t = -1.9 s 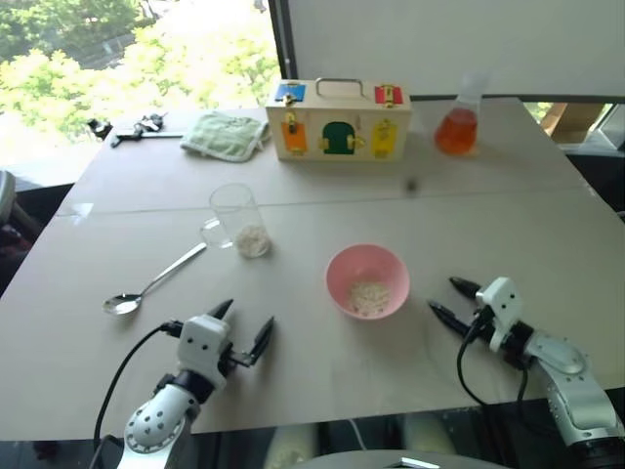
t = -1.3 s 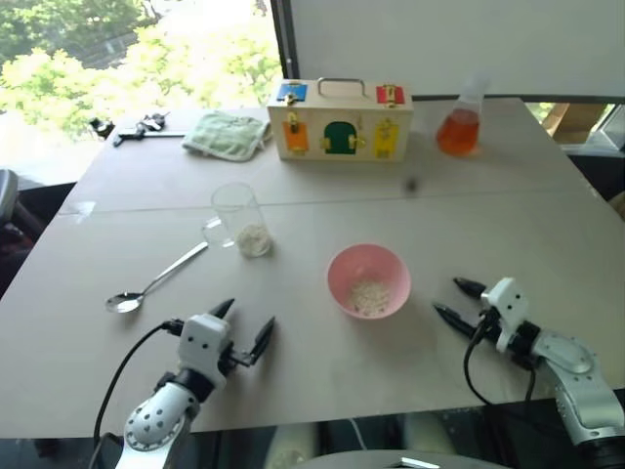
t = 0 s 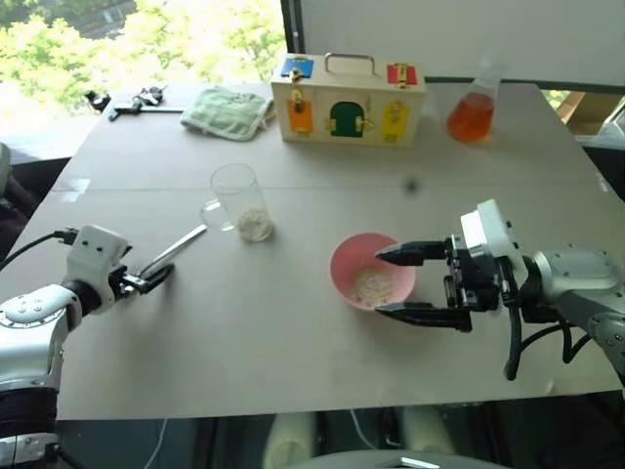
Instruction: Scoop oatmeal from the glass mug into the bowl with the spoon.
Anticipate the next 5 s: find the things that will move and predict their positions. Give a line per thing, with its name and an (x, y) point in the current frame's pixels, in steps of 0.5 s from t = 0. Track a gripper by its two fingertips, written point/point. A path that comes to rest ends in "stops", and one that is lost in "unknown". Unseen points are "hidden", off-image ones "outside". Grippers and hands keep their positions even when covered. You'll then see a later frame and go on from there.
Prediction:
metal spoon: (153, 264) (176, 287) (211, 302) (263, 268) (315, 234) (328, 225) (327, 223) (332, 217) (336, 209) (338, 206) (340, 178)
left gripper: (137, 248)/(174, 265) (177, 277)/(192, 286) (219, 293)/(225, 298) (267, 262)/(273, 266) (316, 230)/(321, 234) (328, 224)/(333, 228) (296, 199)/(326, 219) (210, 226)/(249, 233) (167, 220)/(208, 220) (169, 208)/(200, 212) (185, 202)/(200, 209)
right gripper: (374, 309)/(374, 255) (368, 299)/(372, 250) (358, 285)/(368, 244) (342, 242)/(347, 217) (326, 199)/(326, 189) (333, 191)/(330, 184) (337, 185)/(334, 178) (347, 175)/(345, 168) (354, 166)/(352, 159) (355, 162)/(353, 155) (359, 133)/(357, 125)

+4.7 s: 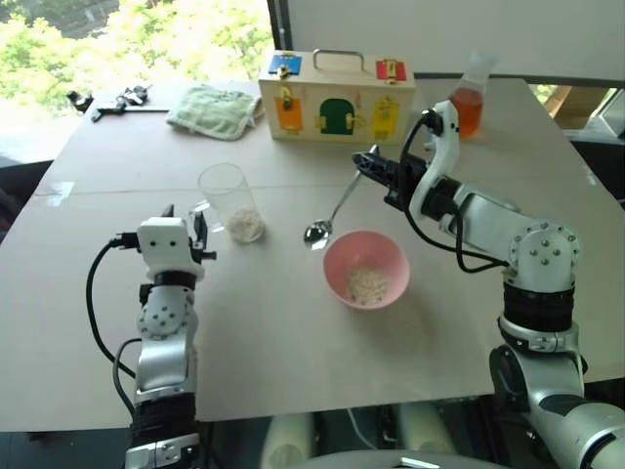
metal spoon: (338, 205) (342, 160) (301, 123) (311, 180) (311, 197) (315, 200) (321, 193) (329, 178) (340, 164) (349, 159) (351, 159)
glass mug: (230, 203) (234, 217) (280, 206) (305, 193) (311, 206) (310, 208) (311, 209) (311, 208) (310, 206) (310, 205) (313, 201)
left gripper: (173, 204)/(199, 210) (192, 201)/(200, 208) (243, 183)/(249, 191) (274, 166)/(279, 174) (286, 173)/(290, 179) (288, 172)/(291, 179) (287, 175)/(291, 181) (284, 174)/(288, 180) stops
right gripper: (355, 161)/(353, 154) (361, 113)/(359, 106) (307, 67)/(304, 60) (303, 139)/(302, 133) (301, 163)/(304, 158) (317, 163)/(318, 158) (331, 155)/(332, 148) (345, 136)/(345, 130) (362, 125)/(363, 118) (374, 125)/(375, 118) (382, 126)/(384, 119)

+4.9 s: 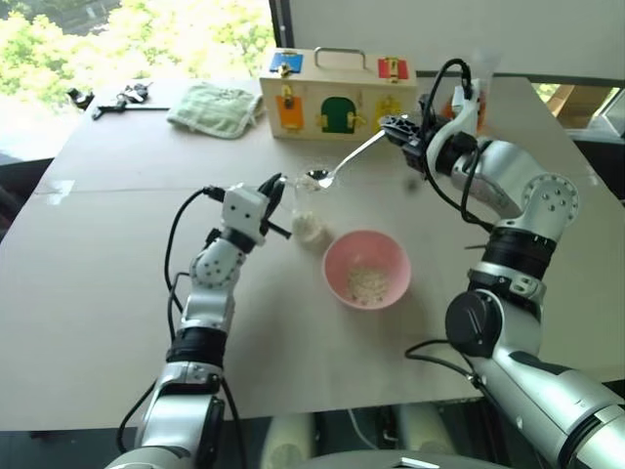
metal spoon: (350, 158) (355, 161) (358, 153) (364, 150) (363, 137) (378, 194) (396, 221) (406, 225) (393, 177) (381, 130) (349, 166)
glass mug: (311, 201) (319, 200) (322, 193) (321, 193) (321, 198) (320, 203) stops
left gripper: (280, 173)/(284, 180) (289, 172)/(294, 178) (291, 165)/(296, 172) (290, 165)/(295, 172) (290, 169)/(295, 175) (291, 175)/(296, 181) stops
right gripper: (380, 125)/(382, 118) (389, 131)/(392, 124) (397, 124)/(400, 116) (402, 119)/(405, 112) (408, 103)/(411, 95) (415, 157)/(418, 149) (413, 182)/(416, 176) (405, 187)/(408, 181) (404, 131)/(406, 124) (403, 75)/(404, 67) (361, 124)/(362, 116)

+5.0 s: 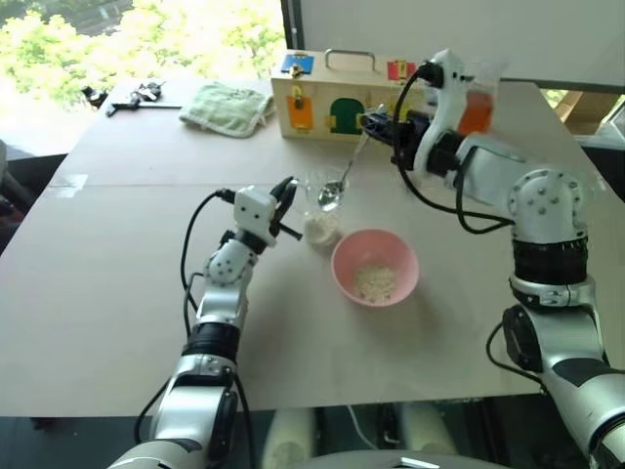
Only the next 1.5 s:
metal spoon: (349, 166) (314, 206) stops
glass mug: (321, 206) (308, 207) (307, 211) (307, 213)
left gripper: (293, 177)/(297, 183) (276, 180)/(281, 187) (253, 203)/(279, 217) (232, 229)/(274, 243)
right gripper: (361, 124)/(362, 116) (376, 120)/(370, 108) (389, 156)/(398, 145) (404, 213)/(422, 200)

